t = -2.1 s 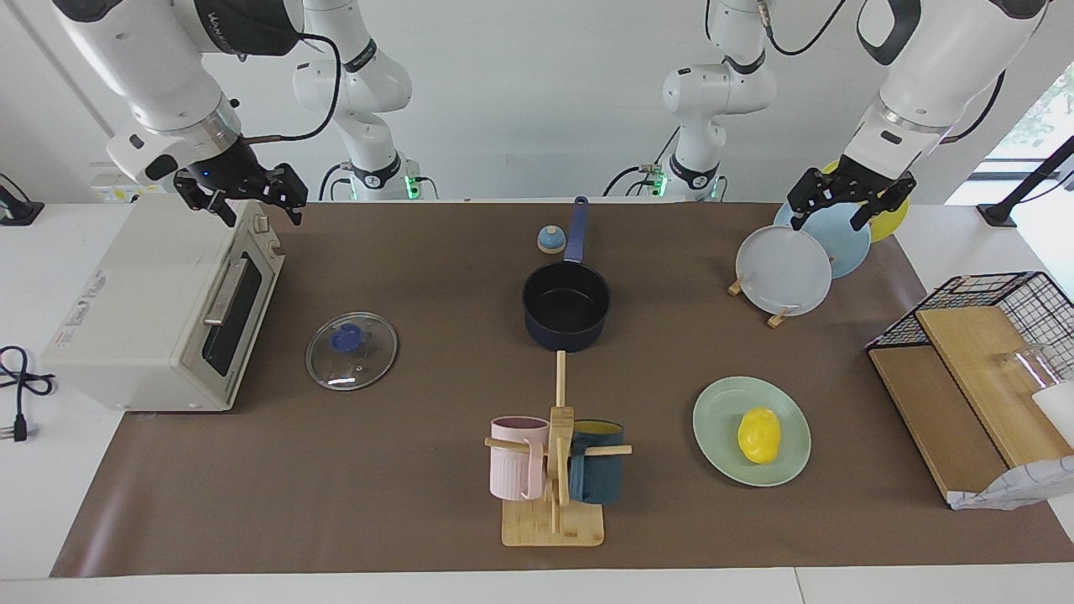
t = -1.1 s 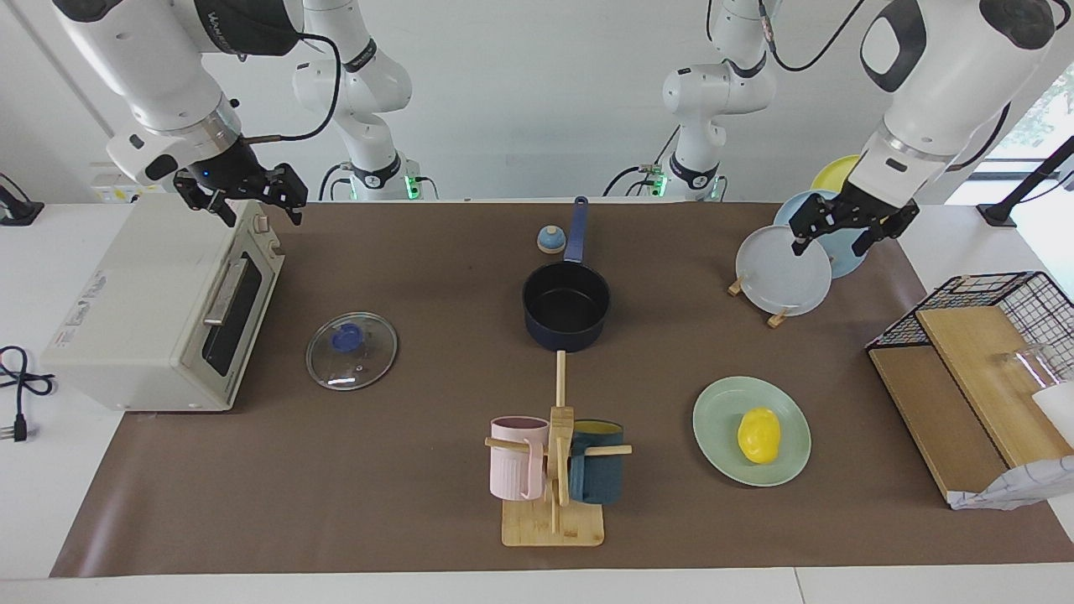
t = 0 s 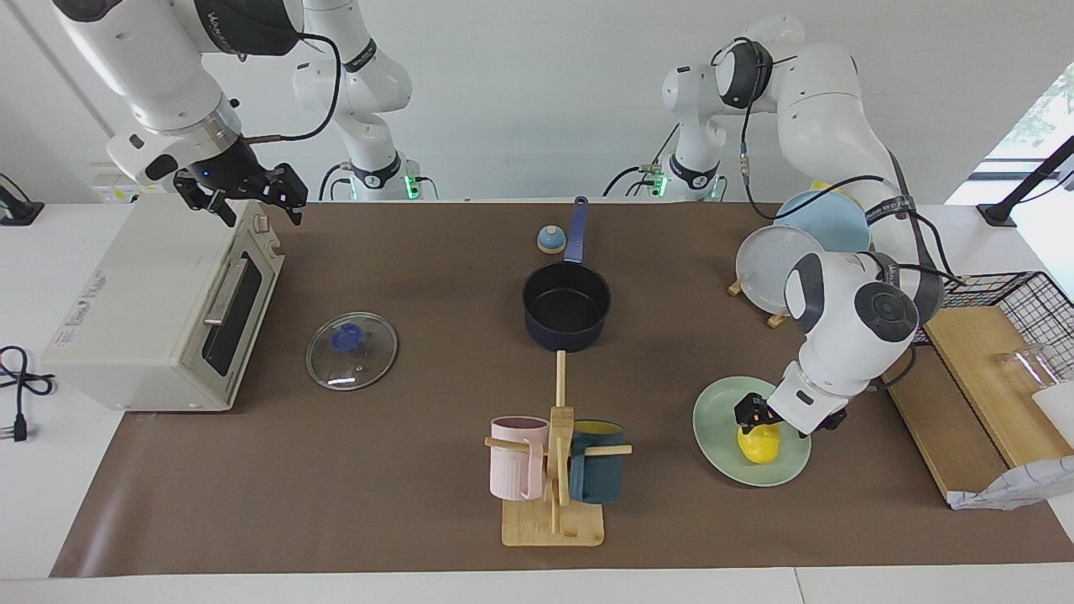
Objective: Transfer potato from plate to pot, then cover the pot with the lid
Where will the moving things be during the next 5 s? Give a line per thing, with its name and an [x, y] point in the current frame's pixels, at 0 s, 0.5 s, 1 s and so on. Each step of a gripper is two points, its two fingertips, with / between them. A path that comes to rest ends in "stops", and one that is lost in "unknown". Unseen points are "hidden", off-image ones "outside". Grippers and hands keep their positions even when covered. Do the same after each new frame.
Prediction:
yellow potato: [759, 435] [759, 438] [759, 440] [767, 432] [771, 363] [712, 282] [627, 273] [589, 288] [575, 299] [571, 304] [568, 304]
robot's left gripper: [749, 429]/[800, 431] [743, 429]/[794, 432] [741, 433]/[788, 435] [750, 432]/[783, 434] [770, 349]/[806, 351] [699, 270]/[734, 270] [597, 269]/[629, 268] [568, 288]/[598, 288] [559, 304]/[587, 304] stops

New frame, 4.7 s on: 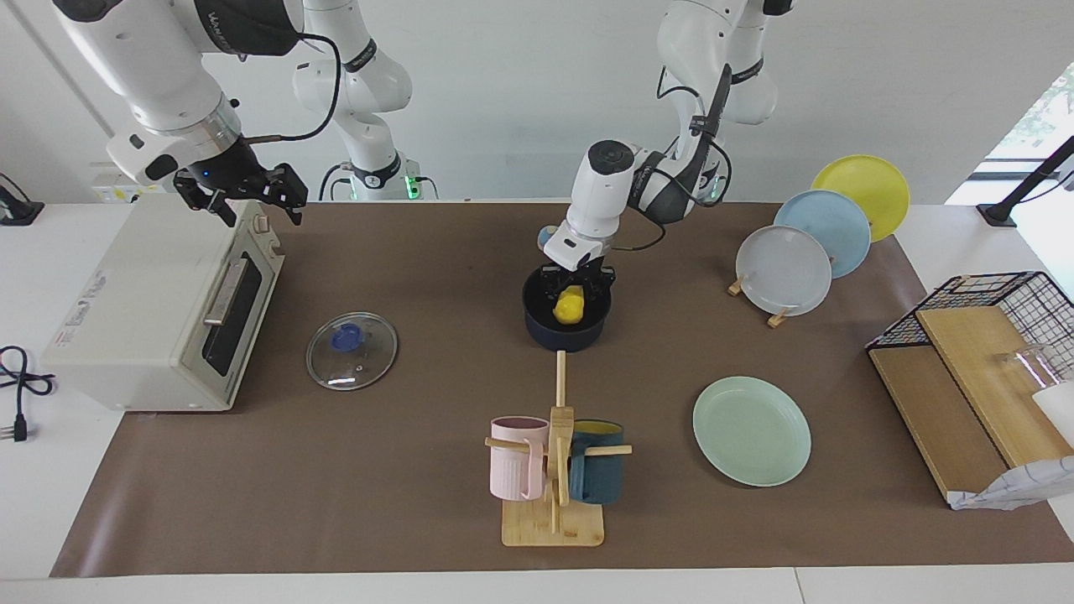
robot's left gripper: [554, 306]/[582, 306] [552, 309]/[579, 309] [550, 309]/[584, 309] [595, 283]/[645, 282] [725, 242]/[782, 245] [792, 243]/[848, 245] [795, 239]/[851, 240] [800, 204]/[857, 204] [808, 208]/[866, 208] [793, 211]/[850, 211] [793, 210]/[850, 211]

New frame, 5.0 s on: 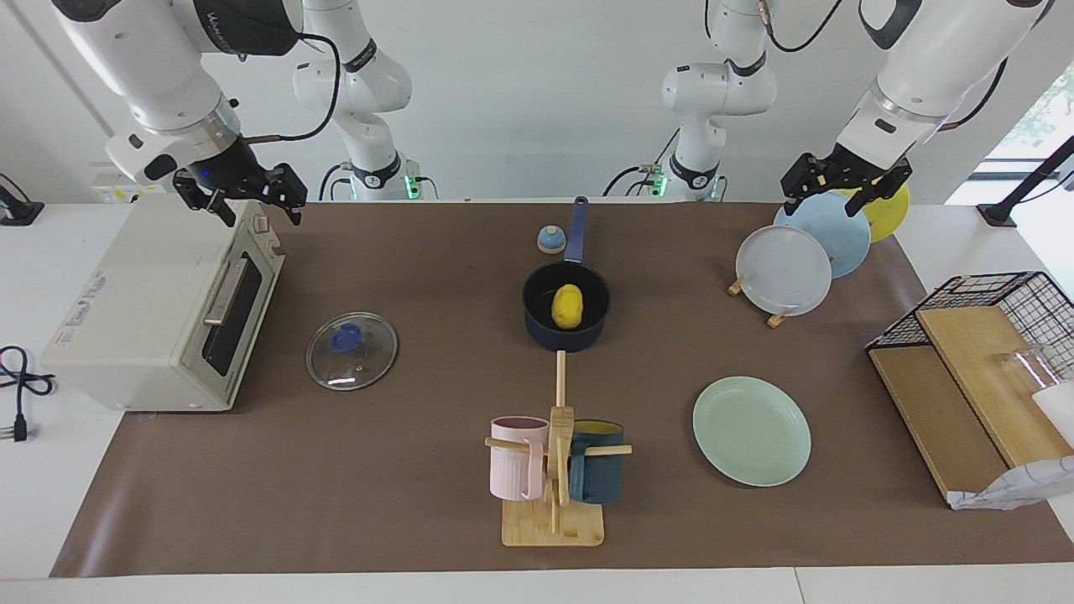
glass lid with blue knob: [351, 351] [351, 351] [351, 351] [351, 351] [351, 351] [351, 351] [351, 351] [351, 349] [357, 336] [436, 298] [533, 280]
robot's left gripper: [793, 210]/[850, 210] [793, 210]/[850, 210] [798, 207]/[855, 207] [798, 206]/[855, 206] [800, 203]/[857, 203] [806, 195]/[863, 194] [806, 196]/[863, 195] [805, 262]/[861, 260] [787, 326]/[839, 324] [799, 315]/[854, 313] [818, 222]/[878, 221]
robot's right gripper: [234, 222]/[295, 221] [236, 222]/[297, 220] [237, 225]/[299, 223] [288, 283]/[346, 275] [321, 348]/[369, 333] [323, 339]/[369, 323] [322, 341]/[368, 326] [328, 345]/[365, 333] [330, 336]/[361, 325] [425, 283]/[461, 274] [523, 267]/[557, 259]

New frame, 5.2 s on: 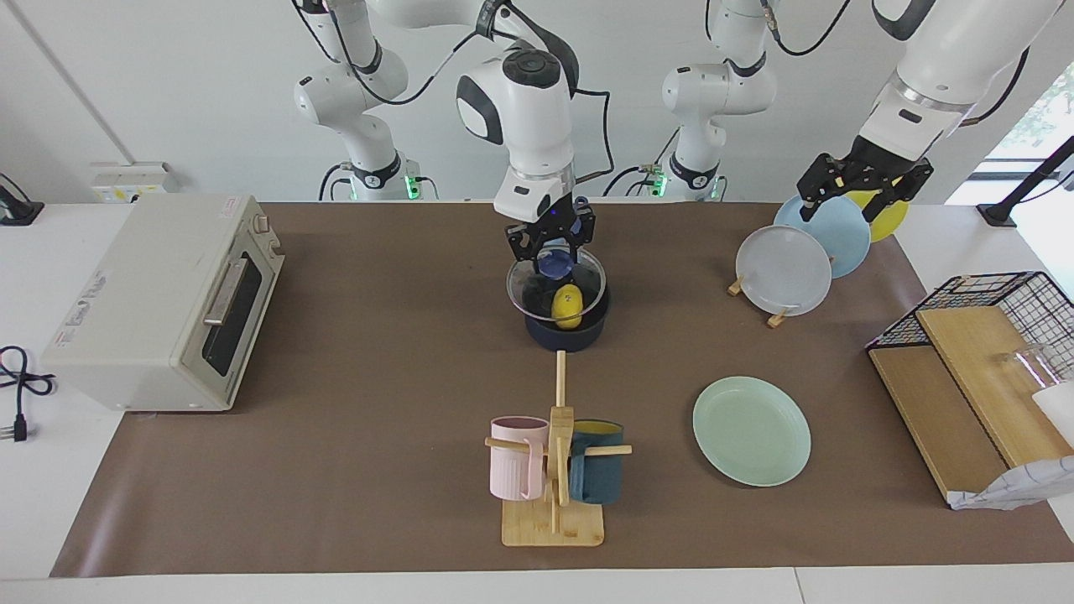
robot's right gripper: [537, 271]/[570, 263] [556, 278]/[587, 269] [551, 288]/[582, 280] [550, 291]/[580, 283] [555, 286]/[585, 278] [552, 286]/[582, 279] [545, 285]/[589, 274] [470, 273]/[526, 267] [321, 233]/[383, 231] [273, 220]/[333, 220] [259, 225]/[319, 223]

